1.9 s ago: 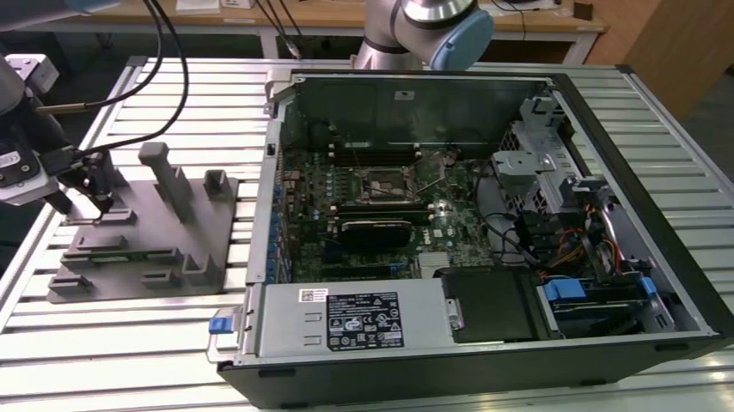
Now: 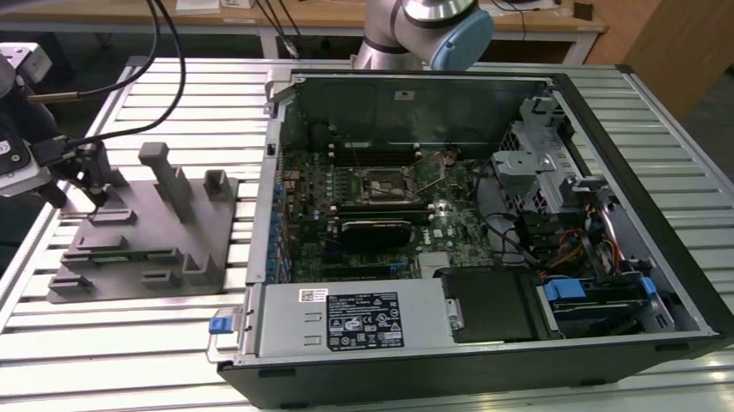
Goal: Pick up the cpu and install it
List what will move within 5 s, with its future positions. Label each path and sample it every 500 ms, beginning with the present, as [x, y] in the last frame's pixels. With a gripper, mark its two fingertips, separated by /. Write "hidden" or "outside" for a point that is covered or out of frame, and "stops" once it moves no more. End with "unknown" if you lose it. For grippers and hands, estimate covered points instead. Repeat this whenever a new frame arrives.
silver square CPU: [78, 201] [77, 200] [76, 200] [75, 199] [74, 198] [74, 196] [72, 196] [71, 195] stops

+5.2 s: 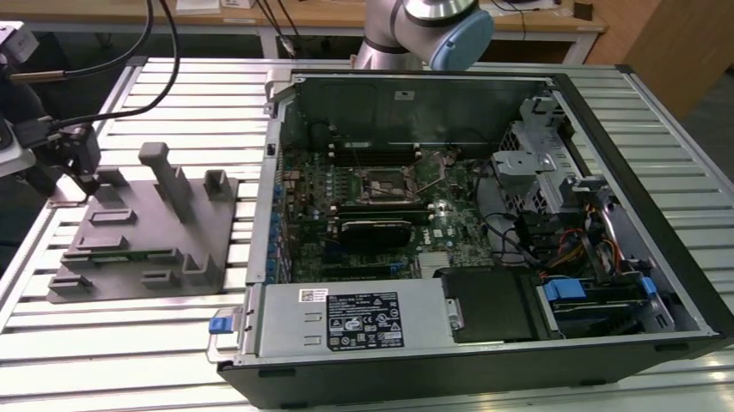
silver square CPU: [68, 190] [65, 188] [62, 185] [59, 182] [55, 179] [52, 175] [49, 172] [44, 167] [39, 162] [35, 156] [30, 151]
gripper: [100, 198]/[65, 199] [98, 195]/[63, 197] [96, 192]/[60, 194] [93, 189]/[57, 191] [91, 186]/[54, 188] [88, 183]/[51, 184] [86, 180]/[48, 181] [81, 174]/[43, 175] [76, 168]/[36, 169] [72, 164]/[32, 165] [69, 160]/[29, 161]

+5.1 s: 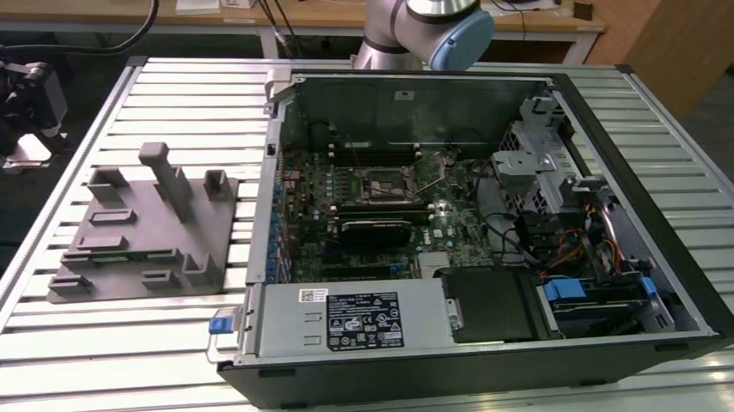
silver square CPU: [29, 150] [24, 146] [20, 141] [16, 135] [12, 129] [7, 121] [3, 114] [1, 108] [0, 103] [3, 101] [7, 101]
gripper: [69, 160]/[29, 161] [65, 155]/[24, 156] [62, 151]/[21, 152] [58, 147]/[16, 148] [53, 141]/[11, 142] [47, 133]/[4, 134] [40, 125]/outside [33, 116]/outside [35, 115]/outside [43, 115]/outside [50, 115]/[4, 116]

